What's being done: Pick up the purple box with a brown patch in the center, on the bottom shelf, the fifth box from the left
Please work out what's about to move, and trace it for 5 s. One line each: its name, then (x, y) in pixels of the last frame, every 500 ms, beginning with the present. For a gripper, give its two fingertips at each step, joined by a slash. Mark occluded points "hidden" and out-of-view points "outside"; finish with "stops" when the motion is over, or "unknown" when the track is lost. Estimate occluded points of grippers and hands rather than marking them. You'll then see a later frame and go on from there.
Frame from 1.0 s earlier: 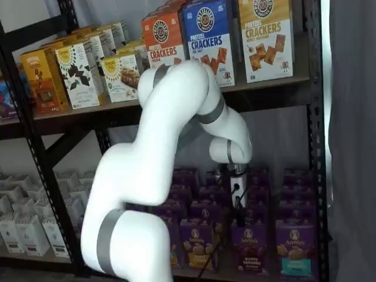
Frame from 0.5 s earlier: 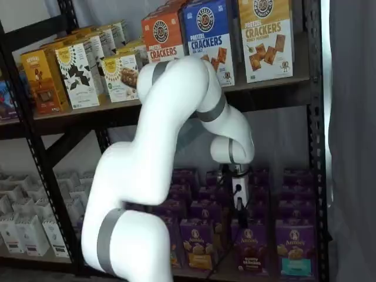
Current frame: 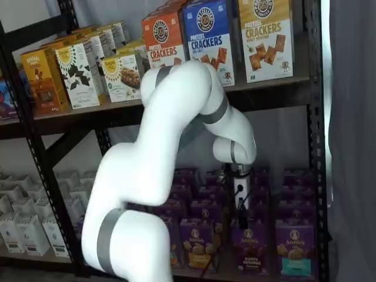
gripper: (242, 225)/(245, 209) (241, 227)/(244, 212) (243, 231)/(245, 216) (243, 232)/(245, 216) (246, 235)/(248, 218) (247, 237)/(249, 221) (248, 238)/(250, 223) (249, 236)/(250, 226) (249, 236)/(250, 227) stops

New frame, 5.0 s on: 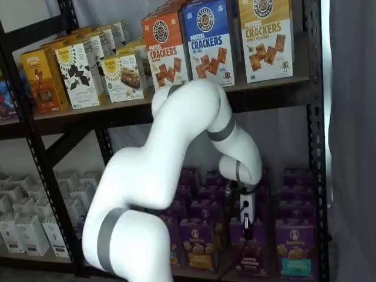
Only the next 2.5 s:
purple box with brown patch: (248, 247) (242, 249) (228, 256) (212, 264) (199, 264) (189, 260)
gripper: (247, 235)/(248, 229) (243, 237)/(244, 230) (228, 246)/(229, 239) (212, 255)/(214, 248) (199, 254)/(201, 247) (189, 247)/(191, 239)

